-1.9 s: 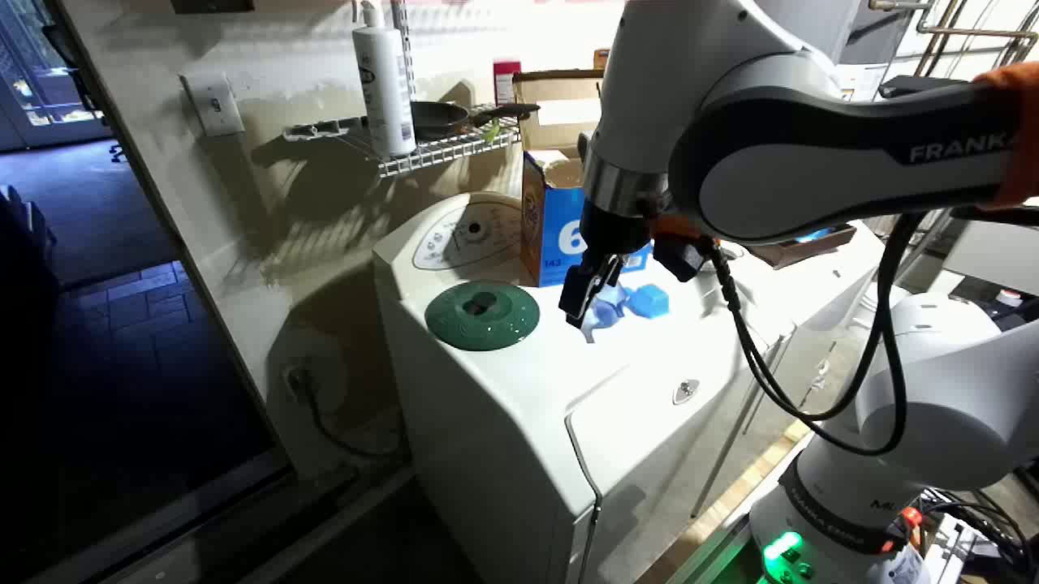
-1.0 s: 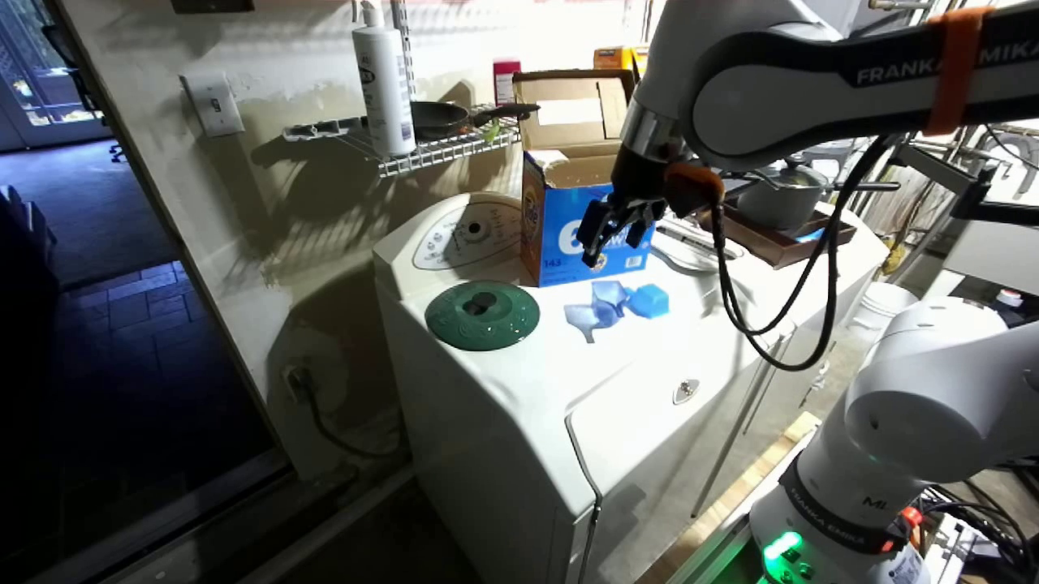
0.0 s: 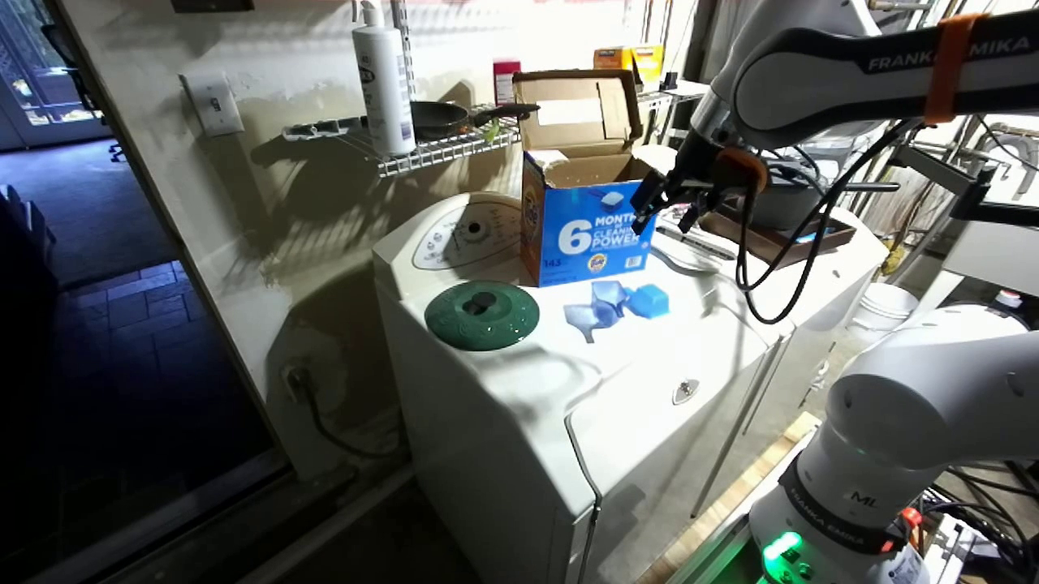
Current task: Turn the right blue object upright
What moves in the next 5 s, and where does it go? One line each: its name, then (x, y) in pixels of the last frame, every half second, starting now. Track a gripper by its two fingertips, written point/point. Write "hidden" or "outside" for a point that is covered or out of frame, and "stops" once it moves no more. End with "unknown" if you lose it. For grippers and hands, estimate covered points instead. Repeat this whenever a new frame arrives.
gripper: (681, 229)/(638, 231) (703, 231)/(661, 224) (698, 238)/(659, 233) (687, 244)/(653, 247) (672, 247)/(643, 254) (655, 266)/(627, 271) (648, 283)/(619, 285) (643, 294)/(621, 296) (637, 295)/(630, 296) (636, 293)/(631, 294) (642, 289)/(636, 289)

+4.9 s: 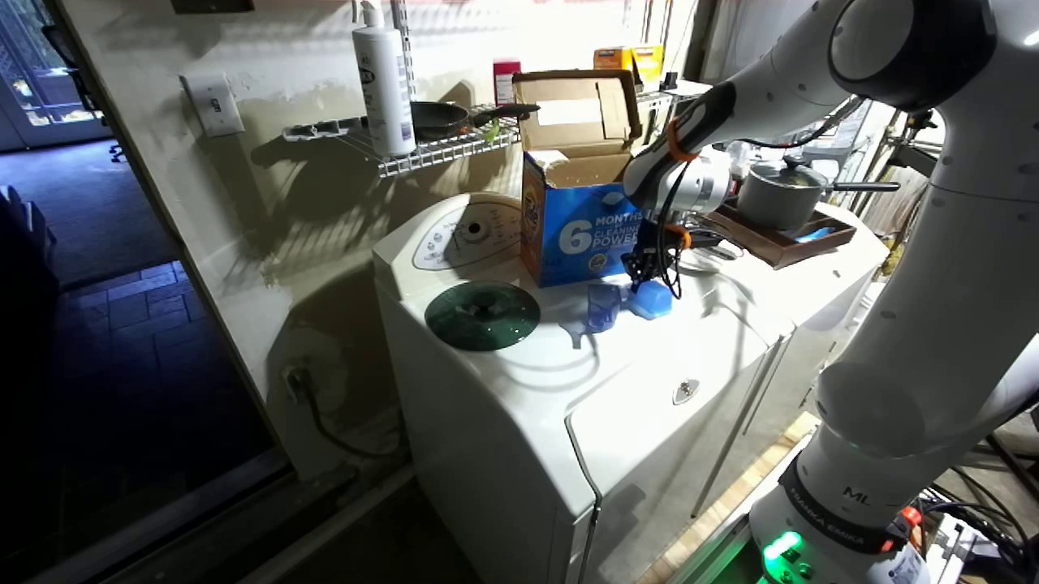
opaque blue plastic scoop: (651, 298) (651, 292) (651, 286) (642, 276) (633, 270) (626, 272) (628, 285) (630, 298) stops
gripper: (640, 291)/(635, 292) (643, 283)/(638, 284) (640, 279)/(634, 281) (629, 269)/(624, 270) (621, 261)/(615, 262) (614, 259)/(608, 258) (613, 261)/(607, 259) (623, 262)/(601, 254) (635, 267)/(604, 259) (651, 272)/(617, 274) (659, 279)/(624, 285)

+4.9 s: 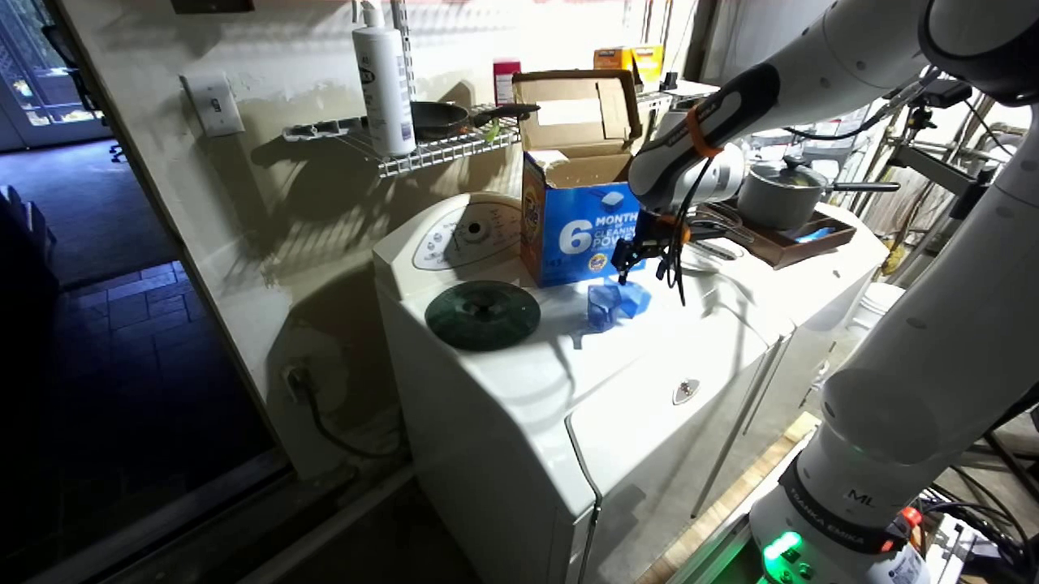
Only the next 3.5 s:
gripper: (657, 278)/(622, 283) (657, 283)/(634, 289) (656, 286)/(640, 290) (649, 284)/(647, 284) (651, 283)/(648, 284) (660, 274)/(638, 279) (655, 253)/(620, 262) (653, 229)/(615, 235)

